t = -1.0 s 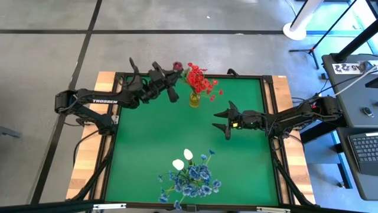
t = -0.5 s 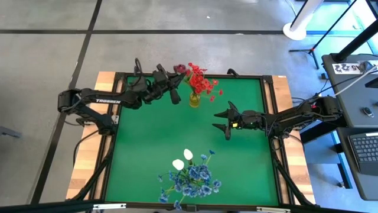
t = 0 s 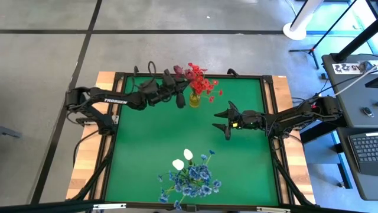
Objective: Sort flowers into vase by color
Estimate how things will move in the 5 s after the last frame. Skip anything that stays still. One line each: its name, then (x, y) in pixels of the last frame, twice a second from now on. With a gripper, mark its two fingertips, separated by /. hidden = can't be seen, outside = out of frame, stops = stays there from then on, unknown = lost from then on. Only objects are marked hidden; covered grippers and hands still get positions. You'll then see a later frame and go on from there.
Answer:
robot's left gripper: (191, 80)/(191, 80) (193, 85)/(193, 85) (192, 86)/(194, 88) (187, 86)/(190, 92) (177, 92)/(179, 99) (167, 104)/(167, 107) (158, 107)/(158, 107) (154, 109)/(154, 109) (153, 114)/(153, 114) (154, 118)/(154, 118) (154, 121)/(154, 121)
robot's right gripper: (212, 124)/(214, 115) (212, 124)/(214, 115) (212, 123)/(214, 115) (212, 123)/(214, 115) (212, 126)/(213, 118) (218, 116)/(219, 108) (233, 105)/(234, 101) (248, 101)/(248, 101) (240, 107)/(240, 107) (239, 108)/(239, 108) (238, 110)/(238, 110)

